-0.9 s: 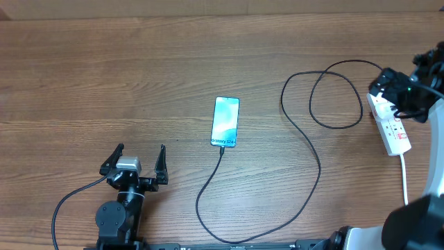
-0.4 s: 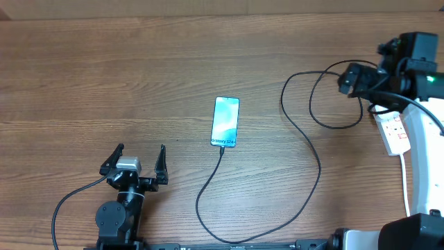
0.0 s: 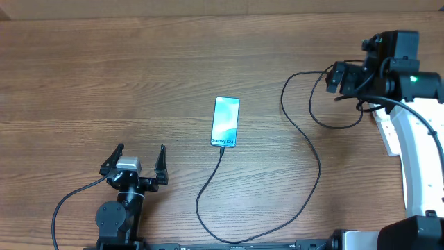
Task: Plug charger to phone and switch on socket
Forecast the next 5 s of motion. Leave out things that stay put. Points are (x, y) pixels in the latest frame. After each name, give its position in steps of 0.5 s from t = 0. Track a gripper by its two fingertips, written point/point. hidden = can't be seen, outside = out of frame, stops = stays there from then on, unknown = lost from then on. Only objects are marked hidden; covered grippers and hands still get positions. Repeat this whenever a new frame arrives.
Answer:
robot's right gripper: (328, 80)/(363, 89) (313, 118)/(344, 125) (301, 144)/(329, 150) (293, 141)/(320, 141) (295, 153)/(324, 152) (297, 158)/(326, 157) (299, 149)/(329, 143) (303, 147)/(335, 138) stops

